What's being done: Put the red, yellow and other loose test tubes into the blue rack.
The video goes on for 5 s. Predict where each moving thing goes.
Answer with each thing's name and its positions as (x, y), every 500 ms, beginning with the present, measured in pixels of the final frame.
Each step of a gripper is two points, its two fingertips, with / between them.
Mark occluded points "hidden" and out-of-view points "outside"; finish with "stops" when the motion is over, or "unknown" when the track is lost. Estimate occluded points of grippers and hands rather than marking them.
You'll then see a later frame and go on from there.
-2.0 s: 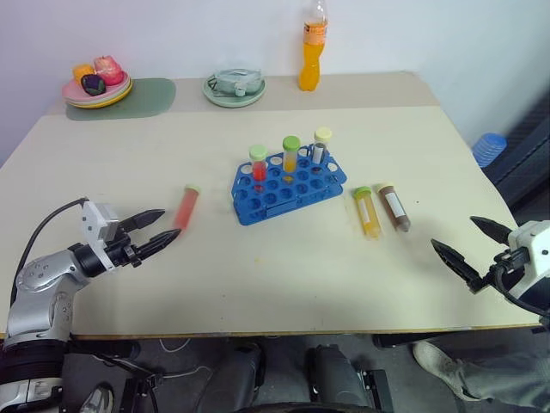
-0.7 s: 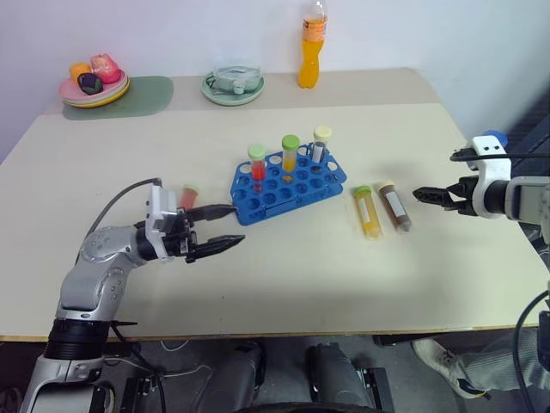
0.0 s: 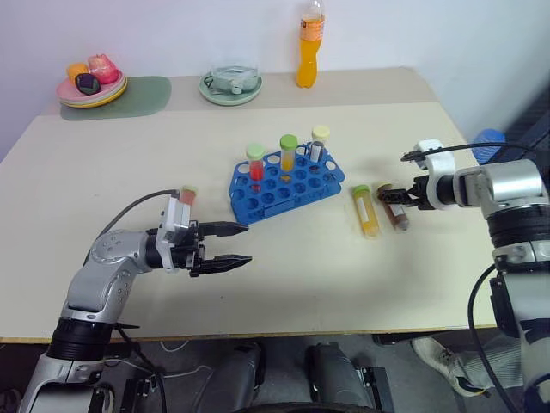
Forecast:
brown test tube with cream cap: (394, 207) (395, 203) (405, 199) (345, 135) (339, 146) (323, 148) (322, 154) (319, 160) (321, 165) stops
yellow test tube with green cap: (367, 212) (361, 209) (361, 209) (361, 209) (355, 208) hidden hidden hidden (352, 208) (356, 208) (356, 207)
red test tube with pale green cap: (184, 210) (180, 211) (180, 211) (180, 211) (175, 211) (175, 211) (174, 211) (172, 211) (170, 212) (175, 211) (175, 211)
left gripper: (249, 228)/(253, 258) (246, 232)/(250, 262) (242, 233)/(246, 262) (240, 222)/(247, 250) (230, 219)/(241, 244) (228, 221)/(239, 245) (228, 215)/(241, 239) (230, 209)/(243, 233) (231, 205)/(244, 227) (237, 213)/(245, 238) (238, 224)/(243, 250)
right gripper: (379, 198)/(387, 193) (380, 198)/(389, 191) (387, 194)/(398, 188) (332, 123)/(355, 118) (328, 135)/(348, 133) (315, 134)/(334, 134) (314, 139)/(339, 136) (310, 143)/(344, 136) (316, 152)/(355, 139) (341, 179)/(361, 172) (356, 199)/(364, 196)

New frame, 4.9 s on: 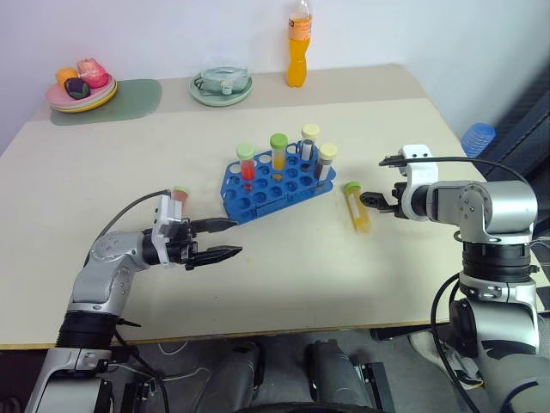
yellow test tube with green cap: (357, 206) (351, 208) (349, 208) (316, 214) (292, 177) (286, 155) (282, 161) (285, 166) (284, 179) (292, 183) (292, 183)
left gripper: (238, 223)/(243, 249) (239, 227)/(242, 254) (240, 226)/(245, 254) (240, 218)/(246, 244) (231, 205)/(241, 230) (228, 198)/(238, 222) (222, 202)/(233, 226) (209, 203)/(222, 224) (193, 190)/(209, 205) (170, 170)/(192, 178) (178, 167)/(194, 169)
right gripper: (360, 199)/(368, 196) (342, 198)/(349, 194) (335, 201)/(344, 195) (303, 214)/(314, 203) (279, 173)/(295, 163) (274, 147)/(293, 140) (270, 153)/(288, 149) (272, 159)/(293, 153) (270, 180)/(301, 160) (302, 204)/(331, 182) (333, 191)/(356, 153)

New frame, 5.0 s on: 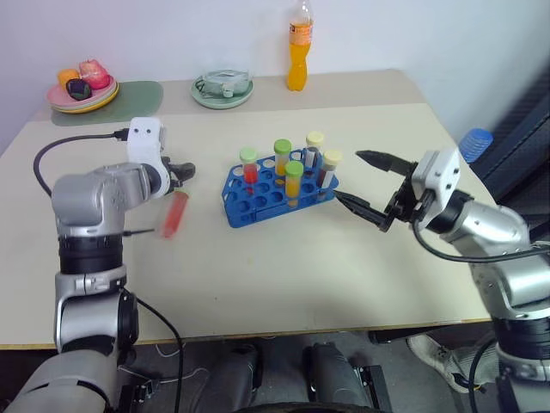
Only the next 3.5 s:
brown test tube with cream cap: (327, 173) (332, 170) (333, 170) (331, 169) (337, 170) stops
yellow test tube with green cap: (292, 183) (297, 181) (298, 181) (296, 180) (302, 181) stops
red test tube with pale green cap: (175, 213) (178, 211) (180, 211) (176, 210) (210, 151) (252, 161) (267, 177) (271, 184)
left gripper: (178, 167)/(194, 169) (189, 178)/(201, 190) (185, 187)/(194, 197) (179, 197)/(186, 203) (203, 143)/(223, 148) (246, 152)/(265, 162) (261, 169)/(279, 177) (265, 177)/(283, 184)
right gripper: (333, 191)/(356, 153) (325, 208)/(340, 173) (328, 211)/(342, 177) (328, 209)/(342, 177) (328, 212)/(345, 182) (348, 222)/(368, 194) (363, 227)/(384, 200) (363, 223)/(386, 197)

